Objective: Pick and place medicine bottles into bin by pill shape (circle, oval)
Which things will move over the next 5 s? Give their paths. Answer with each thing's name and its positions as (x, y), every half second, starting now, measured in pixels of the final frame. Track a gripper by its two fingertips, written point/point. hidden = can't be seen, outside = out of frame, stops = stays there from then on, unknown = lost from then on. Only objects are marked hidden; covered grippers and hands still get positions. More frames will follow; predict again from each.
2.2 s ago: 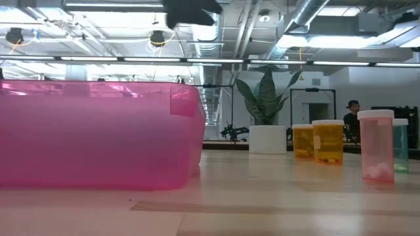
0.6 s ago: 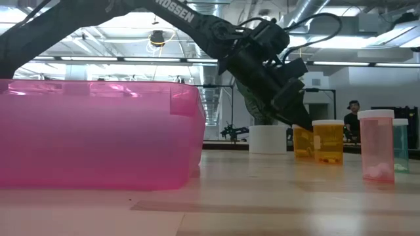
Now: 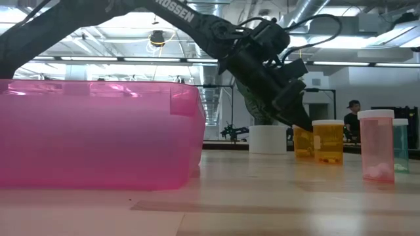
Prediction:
amber pill bottle: (304, 140) (297, 89) hidden (37, 38) hidden hidden hidden hidden hidden hidden hidden
robot's left gripper: (305, 129)/(313, 130) (298, 79)/(306, 74) outside outside (43, 78)/(32, 68) (35, 115)/(27, 114) (34, 115)/(27, 111) (10, 115)/outside (43, 34)/(16, 5) (222, 20)/(229, 4) (301, 63)/(314, 55)

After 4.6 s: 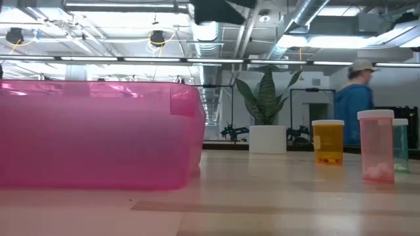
amber pill bottle: (328, 142) (328, 142) (328, 142) (327, 142) (329, 135) (337, 103) (314, 47) (281, 3) hidden hidden (121, 35)
robot's left gripper: (246, 21)/(255, 6) (311, 72)/(324, 66) (332, 116)/(347, 118) (325, 129)/(336, 133) (326, 129)/(336, 130) (335, 98)/(347, 94) (327, 49)/(336, 39) outside outside outside (126, 8)/outside

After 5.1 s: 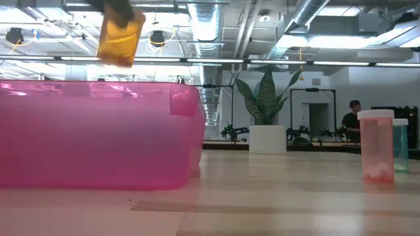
robot's left gripper: (124, 28)/(129, 21) (112, 91)/(120, 91) (106, 114)/(115, 117) (111, 122)/(121, 124) (121, 108)/(133, 106) (118, 95)/(128, 94) (143, 12)/outside outside outside outside outside

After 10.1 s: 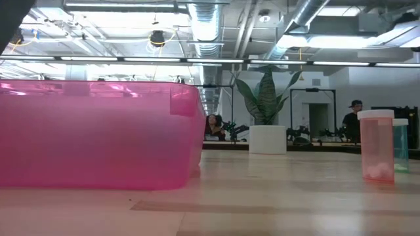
amber pill bottle: hidden hidden hidden (97, 33) (115, 102) (114, 136) (112, 146) (115, 149) stops
pink plastic bin: (98, 135) (98, 135) (98, 135) (98, 135) (98, 135) (98, 135) (98, 135) (105, 134) stops
robot's left gripper: outside outside outside (97, 19)/(106, 13) (114, 78)/(124, 74) (117, 104)/(126, 103) (110, 119)/(120, 119) (106, 114)/(121, 111) (113, 64)/(129, 55) outside outside

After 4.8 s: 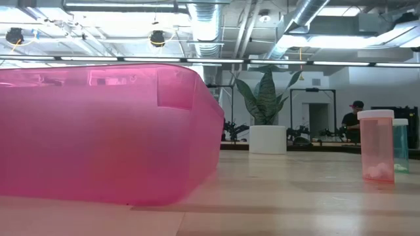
pink pill bottle: (377, 146) (377, 146) (377, 146) (377, 146) (378, 146) (338, 71) (201, 21) hidden hidden hidden hidden
robot's left gripper: outside (378, 33)/outside (365, 104)/(411, 100) (363, 120)/(407, 121) (374, 123)/(397, 124) (360, 62)/(382, 53) (195, 1)/outside (159, 75)/(167, 73) (168, 107)/(174, 107) (172, 121)/(177, 123) (174, 127)/(179, 129)

